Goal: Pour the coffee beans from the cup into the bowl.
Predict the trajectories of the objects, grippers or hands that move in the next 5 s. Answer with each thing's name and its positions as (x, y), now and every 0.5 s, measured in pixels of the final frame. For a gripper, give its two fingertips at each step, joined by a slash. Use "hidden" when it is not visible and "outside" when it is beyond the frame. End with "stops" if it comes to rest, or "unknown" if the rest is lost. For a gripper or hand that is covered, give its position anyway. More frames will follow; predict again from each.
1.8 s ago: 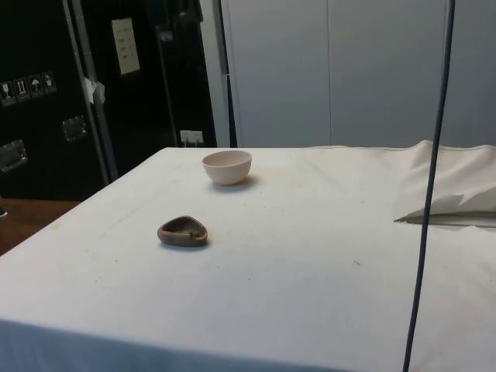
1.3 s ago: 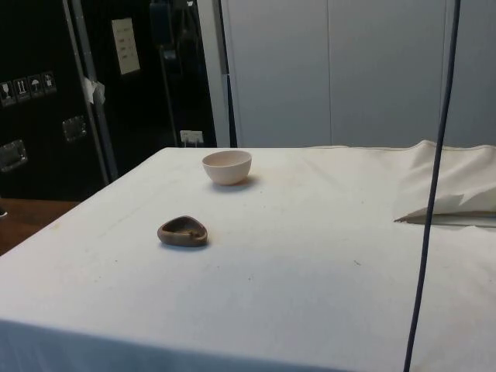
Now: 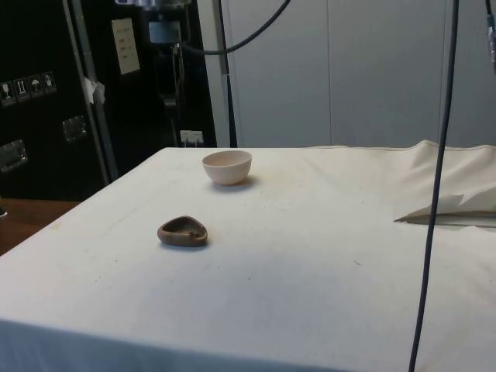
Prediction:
black robot gripper: (174, 111)/(172, 119) (172, 123)/(174, 132) (171, 133)/(177, 144) (169, 141)/(181, 152) (168, 148)/(184, 160) (156, 157)/(175, 171) (148, 171)/(168, 185) (144, 187)/(168, 200) (146, 198)/(174, 210) (147, 205)/(178, 215) (147, 211)/(180, 220)

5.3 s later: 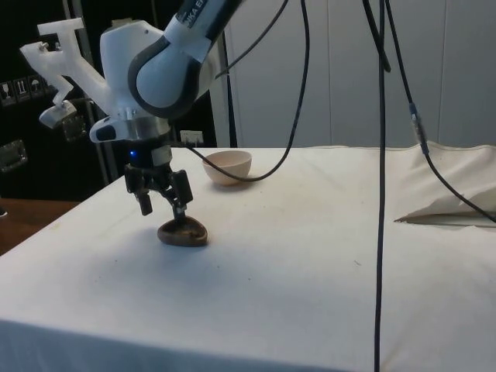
small brown wooden cup: (183, 232) (183, 232) (183, 232) (183, 232) (181, 230) (179, 229) (178, 229) (178, 229) (177, 226) (174, 213) (171, 193)
black robot gripper: (147, 214)/(181, 223) (146, 217)/(178, 226) (146, 219)/(179, 228) (149, 219)/(180, 228) (154, 221)/(174, 227) (160, 224)/(169, 227) (161, 225)/(167, 227) (161, 225)/(167, 227) (161, 222)/(167, 224) (158, 208)/(164, 210) (156, 188)/(162, 190)

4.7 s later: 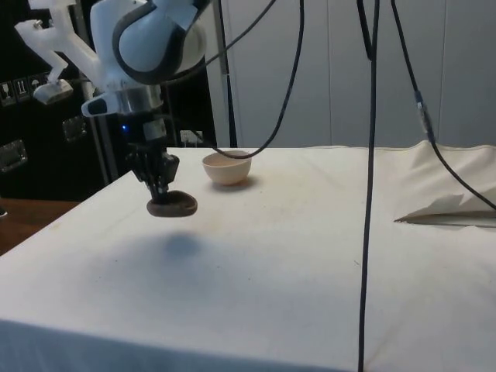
small brown wooden cup: (172, 205) (171, 184) (172, 171) (173, 158) (174, 144) (176, 133) (182, 125) (189, 118) (195, 111) (203, 106) (207, 104)
black robot gripper: (157, 200)/(163, 202) (155, 180)/(161, 182) (158, 166)/(164, 168) (160, 153)/(166, 155) (163, 139)/(169, 141) (166, 129)/(172, 130) (173, 121)/(179, 122) (181, 114)/(186, 115) (188, 107)/(194, 109) (197, 104)/(203, 105) (202, 102)/(207, 104)

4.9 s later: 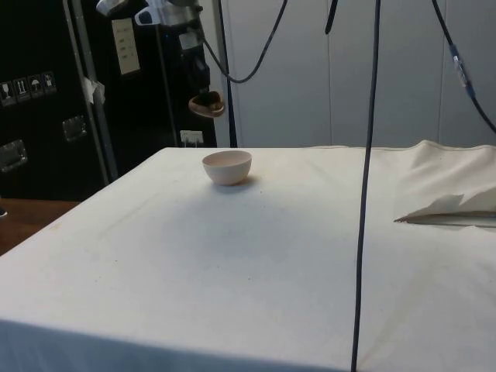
small brown wooden cup: (207, 105) (208, 104) (211, 105) (214, 107) (218, 108) (223, 108) (228, 108) (231, 107) (234, 108) (231, 112) (228, 117)
black robot gripper: (201, 102)/(207, 104) (204, 102)/(209, 103) (207, 103)/(212, 105) (210, 105)/(216, 106) (214, 105)/(220, 107) (221, 105)/(226, 106) (226, 104)/(231, 106) (229, 104)/(234, 105) (231, 104)/(235, 105) (229, 108)/(233, 109) (227, 112)/(232, 113)

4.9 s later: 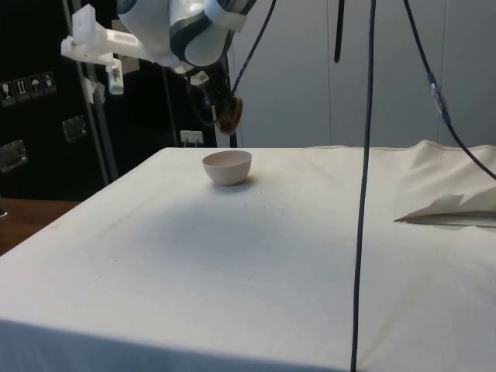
small brown wooden cup: (229, 115) (228, 122) (228, 125) (228, 126) (228, 125) (227, 121) (225, 117) (225, 115) hidden hidden hidden
black robot gripper: (227, 111)/(232, 112) (227, 116)/(231, 118) (227, 119)/(232, 121) (228, 120)/(233, 122) (228, 119)/(233, 121) (227, 115)/(232, 117) (226, 111)/(231, 112) (224, 107)/(229, 109) (223, 103)/(228, 105) (222, 100)/(226, 101) (220, 97)/(225, 99)

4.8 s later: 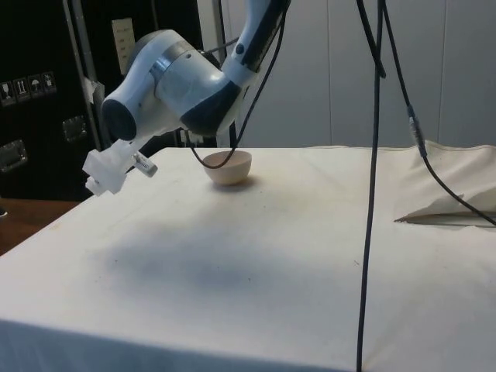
small brown wooden cup: hidden hidden hidden hidden hidden (222, 90) (222, 90) (222, 93) (222, 97) (220, 101) (218, 106)
black robot gripper: (221, 98)/(226, 99) (220, 97)/(224, 98) (219, 95)/(223, 97) (218, 93)/(222, 94) (220, 87)/(224, 88) (221, 83)/(226, 84) (222, 83)/(226, 84) (221, 86)/(226, 88) (221, 90)/(226, 91) (220, 94)/(224, 96) (217, 99)/(222, 101)

